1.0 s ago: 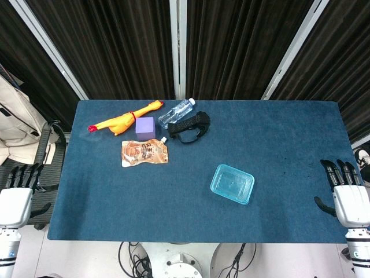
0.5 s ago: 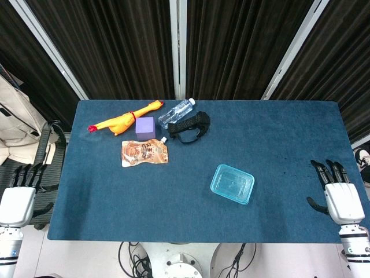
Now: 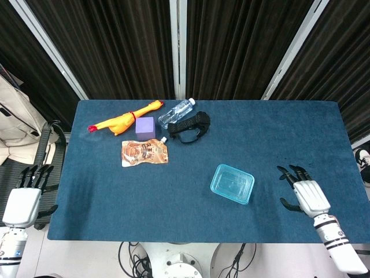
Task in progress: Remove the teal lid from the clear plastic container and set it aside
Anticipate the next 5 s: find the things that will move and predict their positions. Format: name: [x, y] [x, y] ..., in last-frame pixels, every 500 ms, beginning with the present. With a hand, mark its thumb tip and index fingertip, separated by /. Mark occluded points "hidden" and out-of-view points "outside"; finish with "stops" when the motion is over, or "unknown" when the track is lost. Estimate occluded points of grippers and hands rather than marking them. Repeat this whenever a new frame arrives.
teal plastic lid: [232, 184] [223, 185] [211, 188] stops
clear plastic container: [232, 185] [223, 186] [211, 189] stops
left robot hand: [58, 206]/[53, 166] [61, 205]/[58, 166] [95, 201]/[103, 163] [151, 206]/[171, 172] [184, 206]/[209, 174] [191, 202]/[214, 170] [196, 203]/[214, 171] stops
right robot hand: [281, 199]/[277, 167] [248, 195]/[239, 166] [245, 195]/[235, 164] [267, 193]/[260, 161] [274, 194]/[269, 162] [264, 201]/[256, 171] [242, 206]/[230, 179] [230, 210]/[216, 182] [227, 208]/[214, 180] [227, 206]/[215, 177] [227, 204]/[216, 175]

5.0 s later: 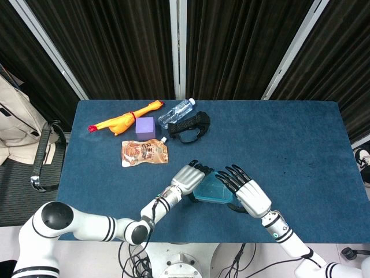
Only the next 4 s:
teal plastic lid: [213, 186] [214, 186] [214, 186] [213, 183] [214, 180] [214, 180] [236, 164] [252, 156] [242, 144]
clear plastic container: [213, 188] [213, 188] [213, 188] [213, 189] [214, 191] [214, 194] [222, 196] stops
left robot hand: [197, 202]/[214, 170] [197, 201]/[214, 170] [197, 202]/[215, 170] [196, 202]/[215, 170] [193, 200]/[213, 166] [183, 193]/[201, 159] [163, 176]/[175, 139] [127, 166]/[128, 128] [90, 166]/[87, 127]
right robot hand: [227, 204]/[216, 175] [228, 202]/[217, 174] [229, 201]/[218, 174] [229, 196]/[219, 181] [228, 192]/[221, 185] [230, 182]/[223, 178] [250, 164]/[244, 160] [261, 152]/[254, 140] [276, 156]/[277, 124]

